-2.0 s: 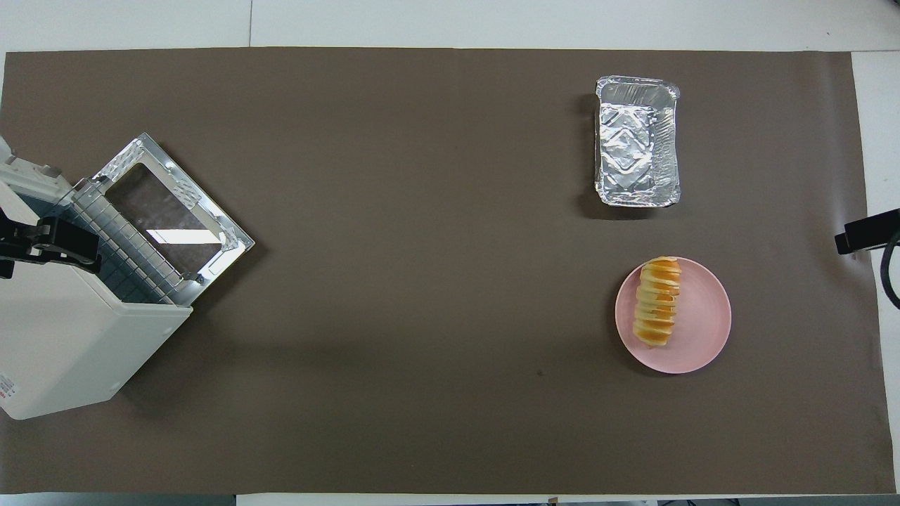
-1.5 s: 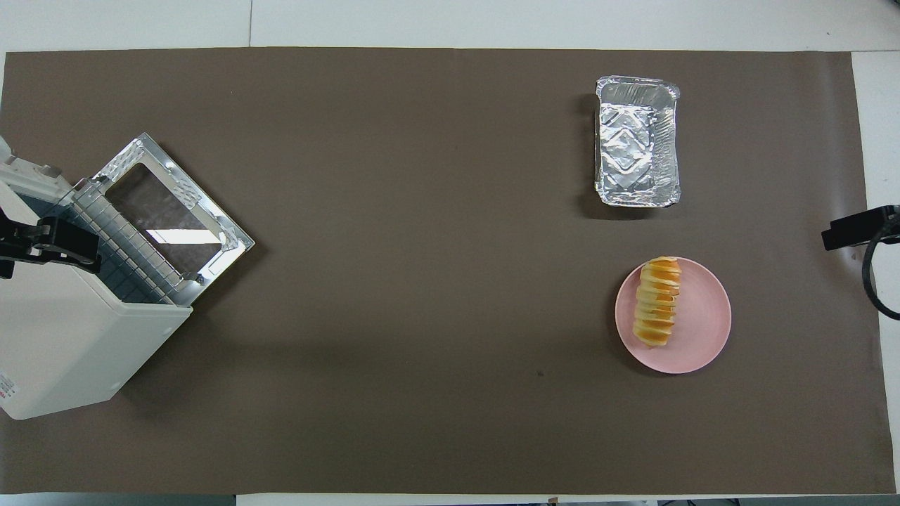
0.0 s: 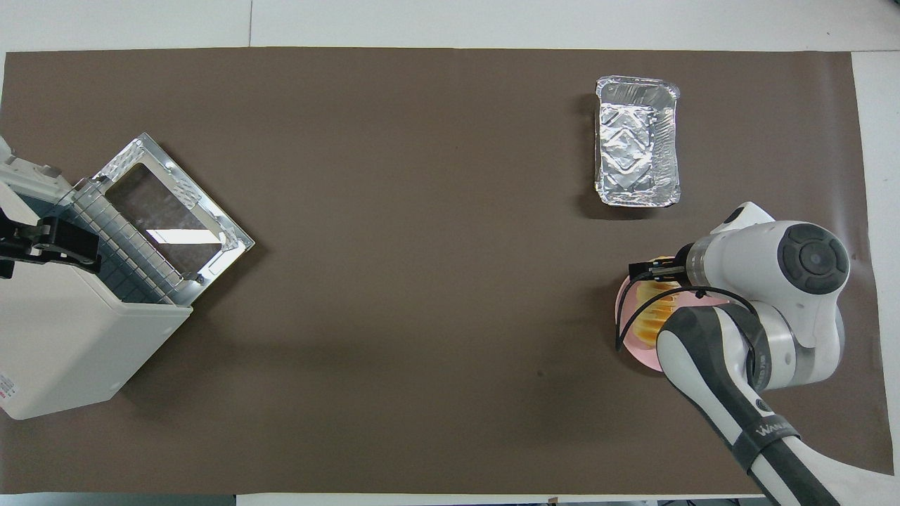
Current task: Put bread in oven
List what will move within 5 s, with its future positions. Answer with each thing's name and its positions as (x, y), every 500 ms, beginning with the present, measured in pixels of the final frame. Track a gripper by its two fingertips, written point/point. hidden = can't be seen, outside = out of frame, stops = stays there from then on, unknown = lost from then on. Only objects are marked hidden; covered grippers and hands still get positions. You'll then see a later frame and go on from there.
ridged golden bread: (657, 301) (657, 301) (657, 300) (663, 276) (670, 241) (665, 187) (644, 155) (640, 150) (637, 149) (630, 143) (630, 143)
robot's right gripper: (691, 267)/(640, 270) (686, 276)/(636, 283) (668, 279)/(649, 282) (658, 273)/(649, 274) (680, 221)/(670, 222) (680, 158)/(670, 159) (651, 130)/(642, 131) (649, 128)/(640, 129) (648, 127)/(635, 127) (671, 120)/(622, 122) (710, 112)/(659, 117)

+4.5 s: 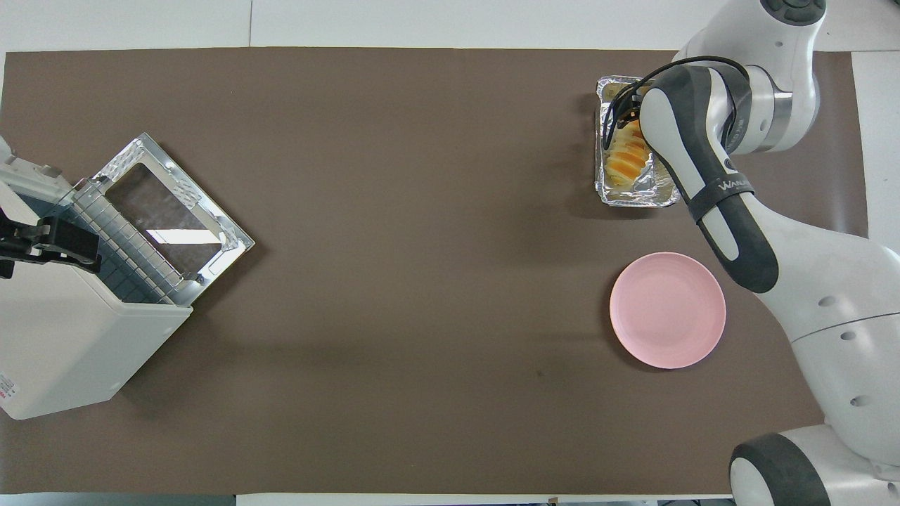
ridged golden bread: (630, 143) (630, 143) (630, 143) (630, 143) (627, 145) (588, 148) (483, 162) (423, 203) (414, 221) stops
aluminium foil tray: (637, 142) (637, 142) (638, 142) (637, 142) (631, 143) (586, 145) (478, 161) (419, 199) (410, 220) (407, 224) (405, 226)
robot's right gripper: (671, 120)/(622, 122) (710, 112)/(659, 117) (702, 122)/(656, 126) (671, 124)/(663, 124) (668, 126)/(667, 126) (643, 123)/(642, 122) (515, 147)/(514, 147) (458, 182)/(458, 182) (453, 202)/(452, 202) (456, 209)/(433, 207) (490, 196)/(438, 187)

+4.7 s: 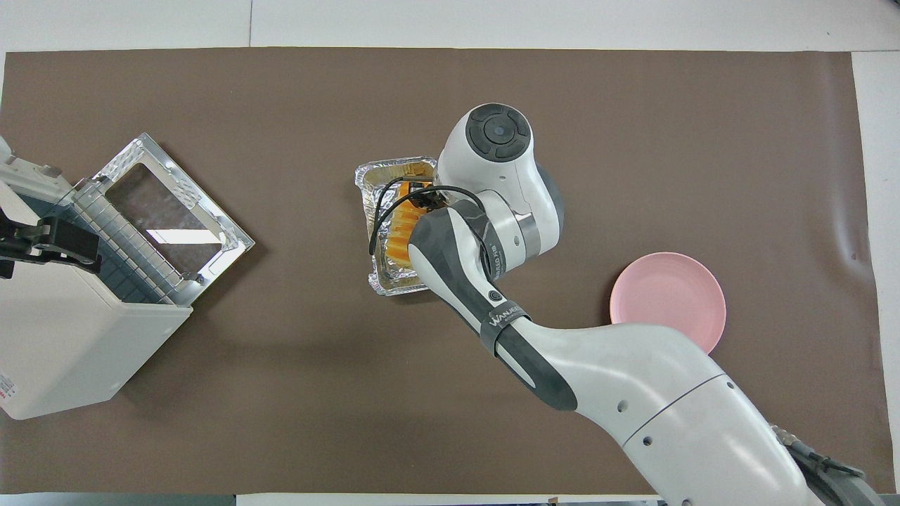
robot's left gripper: (90, 263)/(6, 269) (90, 263)/(6, 269) (90, 263)/(6, 269) (103, 264)/(20, 267) (176, 243)/(95, 246) (383, 204)/(321, 220) (460, 207)/(409, 221) (475, 214)/(428, 224) (462, 214)/(433, 221) (451, 221)/(440, 223) (444, 220)/(443, 221)
robot's right gripper: (462, 212)/(423, 208) (521, 177)/(468, 164) (677, 125)/(621, 115) (823, 132)/(759, 134) outside/(829, 181) outside/(834, 232) outside/(847, 237) outside/(841, 236) outside/(834, 235) stops

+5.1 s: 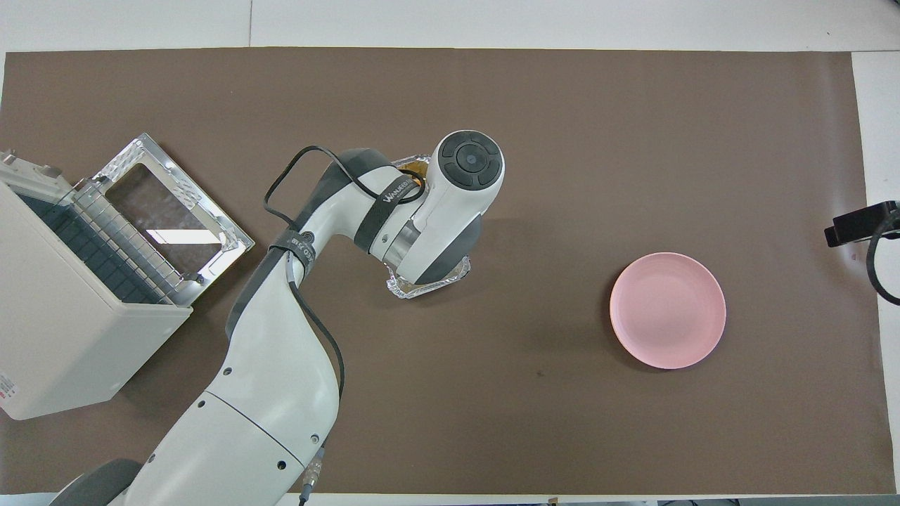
ridged golden bread: (418, 224) (358, 204) (275, 193) (159, 194) (114, 211) (100, 227) (104, 238) (107, 244) (92, 247) stops
aluminium foil tray: (412, 226) (351, 210) (266, 199) (147, 199) (104, 214) (90, 226) (94, 235) (98, 240) (86, 242) stops
robot's left gripper: (444, 220)/(443, 220) (400, 189)/(399, 189) (289, 172)/(288, 173) (182, 165)/(181, 166) (138, 192)/(137, 193) (128, 206)/(127, 207) (141, 217)/(140, 217) (126, 218)/(125, 218) (121, 224)/(120, 225) (124, 225)/(116, 231) (141, 197)/(89, 226)

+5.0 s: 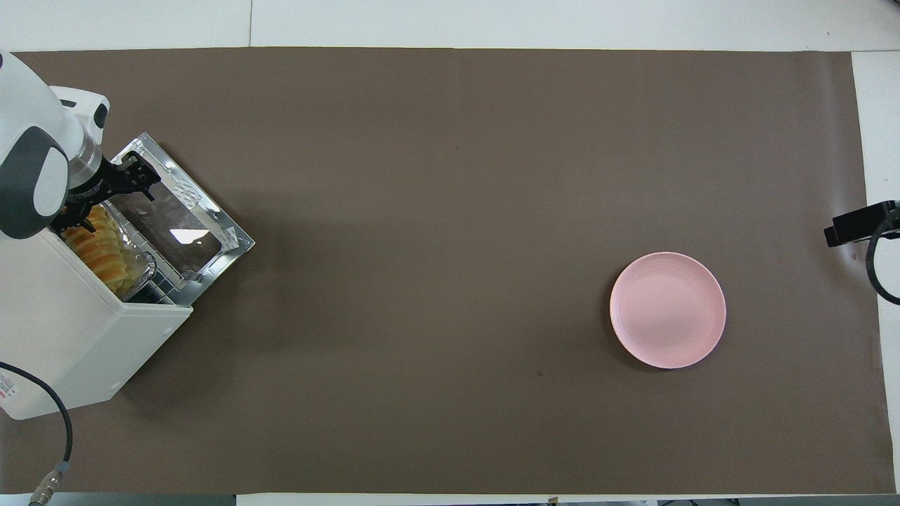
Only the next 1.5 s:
robot's left gripper: (142, 195)/(88, 224) (122, 164)/(58, 190) (96, 223)/(12, 236) (123, 228)/(47, 233)

